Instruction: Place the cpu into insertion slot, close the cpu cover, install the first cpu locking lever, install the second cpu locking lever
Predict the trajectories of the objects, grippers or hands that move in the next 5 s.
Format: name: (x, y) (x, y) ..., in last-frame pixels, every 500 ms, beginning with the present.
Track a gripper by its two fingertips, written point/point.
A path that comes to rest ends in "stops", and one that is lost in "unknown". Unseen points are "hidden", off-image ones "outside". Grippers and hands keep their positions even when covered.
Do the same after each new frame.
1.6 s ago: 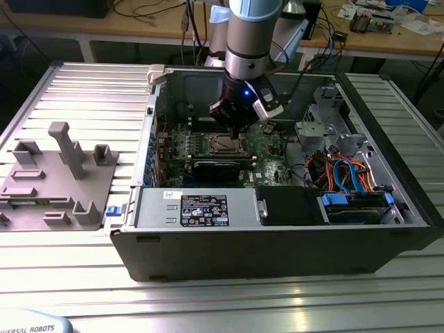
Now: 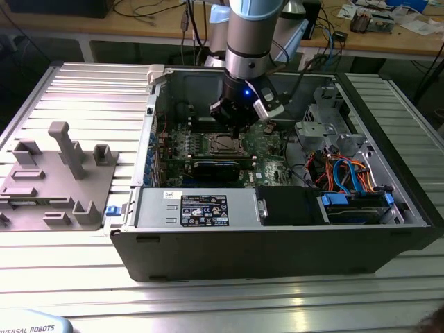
gripper: (235, 136)/(235, 136) (236, 138)/(235, 138) (236, 139)/(236, 139) (236, 140)/(236, 140) (236, 141)/(236, 141) (236, 141)/(236, 141) (236, 142)/(236, 142) (236, 143)/(236, 143) (237, 147)/(236, 147) (234, 149)/(233, 149) (228, 149)/(227, 149)

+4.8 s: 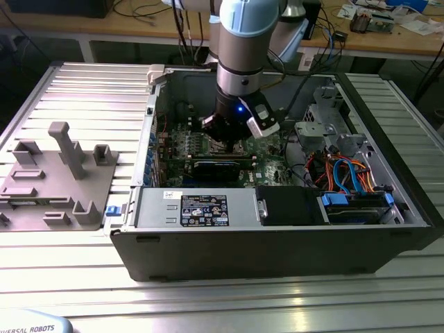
gripper: (230, 149)/(230, 149) (223, 149)/(223, 149) (218, 150)/(218, 150) (211, 152)/(211, 152) (208, 153)/(208, 153) (208, 154)/(207, 154) (207, 153)/(207, 153) (207, 152)/(207, 152) (207, 153)/(207, 153) (208, 149)/(208, 149) (215, 149)/(214, 149)

